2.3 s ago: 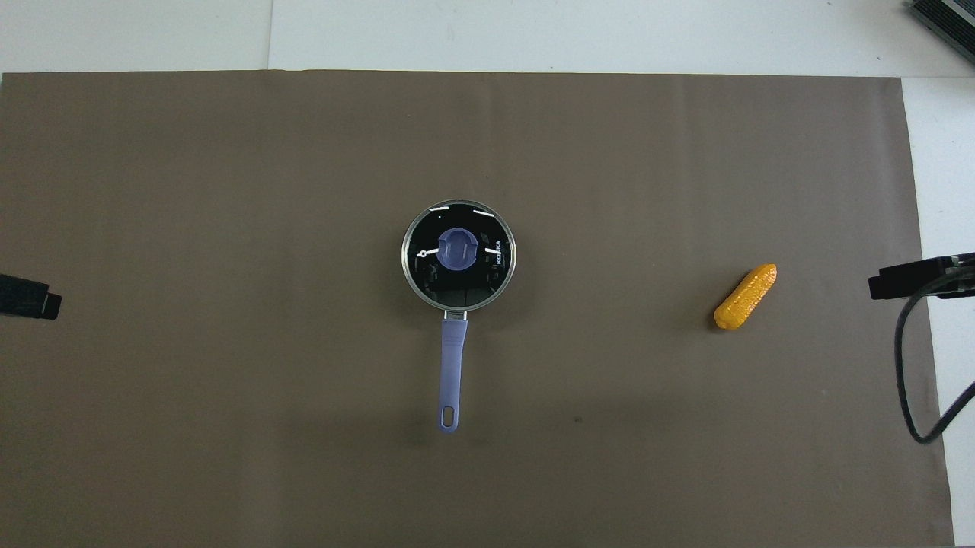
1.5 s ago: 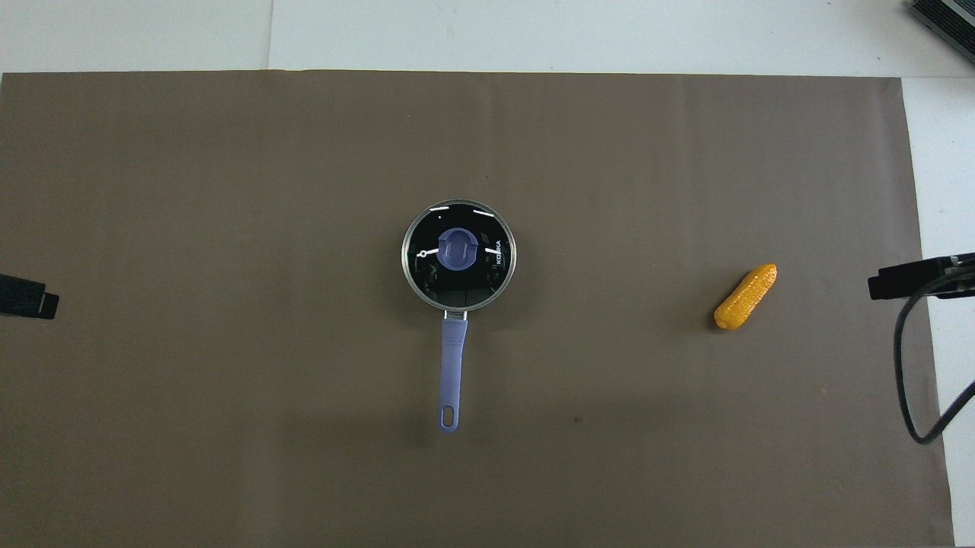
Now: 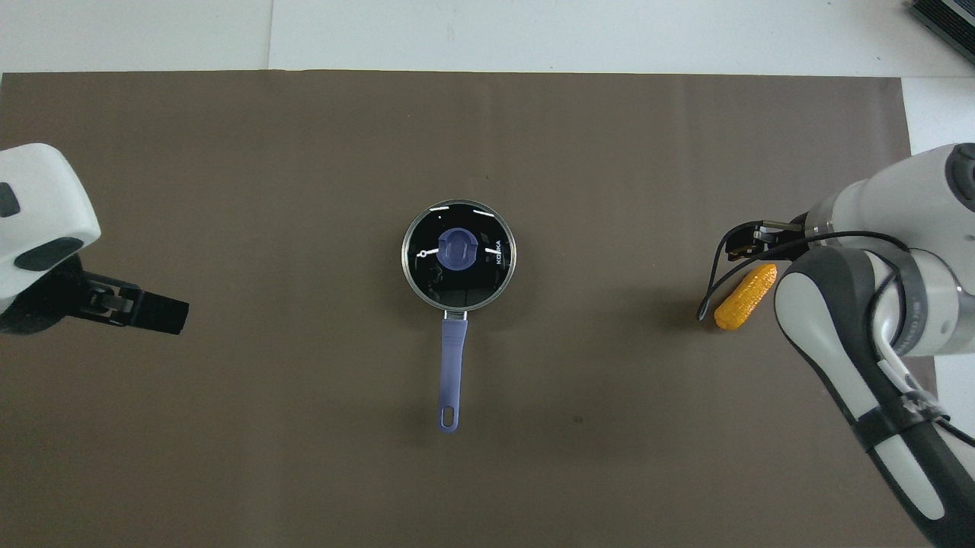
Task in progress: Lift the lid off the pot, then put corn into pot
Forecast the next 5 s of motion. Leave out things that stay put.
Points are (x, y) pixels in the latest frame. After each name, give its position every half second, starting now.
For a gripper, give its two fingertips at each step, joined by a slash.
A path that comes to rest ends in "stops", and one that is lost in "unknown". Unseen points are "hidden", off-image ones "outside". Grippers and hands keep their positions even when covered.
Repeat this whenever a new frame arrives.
glass lid with blue knob: (459, 256) (459, 256) (459, 256) (459, 256) (459, 256) (459, 256) (459, 256) (458, 255) (456, 247) (389, 230) (318, 226)
yellow corn cob: (745, 297) (745, 297) (745, 297) (745, 297) (744, 294) (759, 272) (781, 248) (810, 237) (812, 235) (815, 245) (728, 262)
robot's left gripper: (173, 315)/(82, 294) (326, 298)/(244, 285) (411, 259)/(338, 253) (484, 248)/(422, 245) (491, 245)/(430, 242) (487, 244)/(428, 241) (480, 248)/(433, 246) (474, 247)/(436, 245) (474, 240)/(434, 238) (406, 221)/(363, 217) (325, 211)/(284, 203)
robot's right gripper: (793, 265)/(733, 253) (773, 305)/(720, 282) (767, 305)/(719, 280) (764, 309)/(718, 285) (747, 301)/(726, 290) (753, 278)/(733, 268) (785, 258)/(762, 247) (815, 246)/(789, 237) (818, 244)/(790, 239) (829, 254)/(800, 253) (742, 262)/(713, 265)

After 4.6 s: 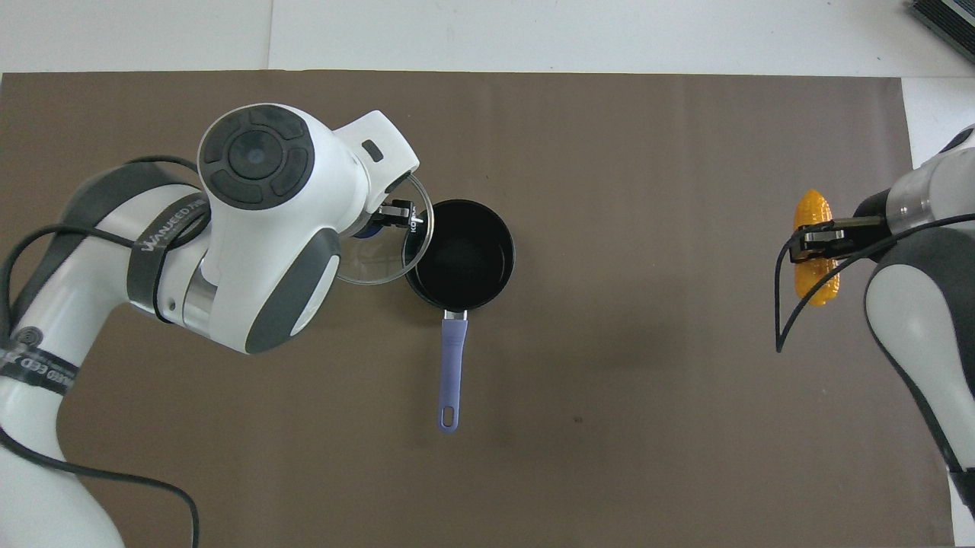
glass lid with blue knob: (376, 227) (306, 226) (230, 226) (189, 227) (189, 230) (195, 232) stops
yellow corn cob: (815, 247) (709, 266) (601, 280) (509, 270) (466, 256) (454, 252) (455, 253) (462, 260) (471, 262) stops
robot's left gripper: (388, 216)/(345, 211) (315, 214)/(274, 206) (230, 224)/(191, 215) (184, 221)/(147, 213) (192, 223)/(157, 216) (198, 225)/(164, 219) (205, 226)/(166, 219) (198, 206)/(141, 194) (161, 211)/(89, 192) (85, 258)/outside (41, 289)/outside
robot's right gripper: (824, 254)/(795, 254) (721, 266)/(692, 270) (600, 295)/(572, 296) (520, 277)/(494, 276) (469, 262)/(444, 262) (463, 253)/(439, 253) (465, 258)/(441, 258) (482, 259)/(426, 259) (570, 229)/(504, 228) (709, 224)/(636, 227) (854, 225)/(774, 229)

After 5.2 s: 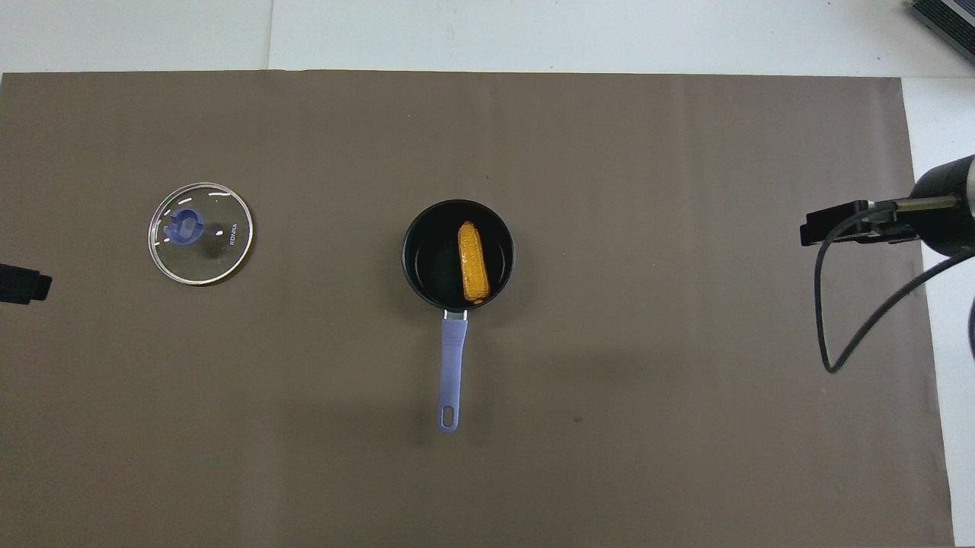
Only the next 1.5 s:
robot's left gripper: (35, 286)/outside (23, 284)/outside (17, 296)/outside (14, 300)/outside
robot's right gripper: (889, 234)/(807, 236) (946, 256)/(859, 255) (963, 286)/(875, 291) outside/(900, 312)

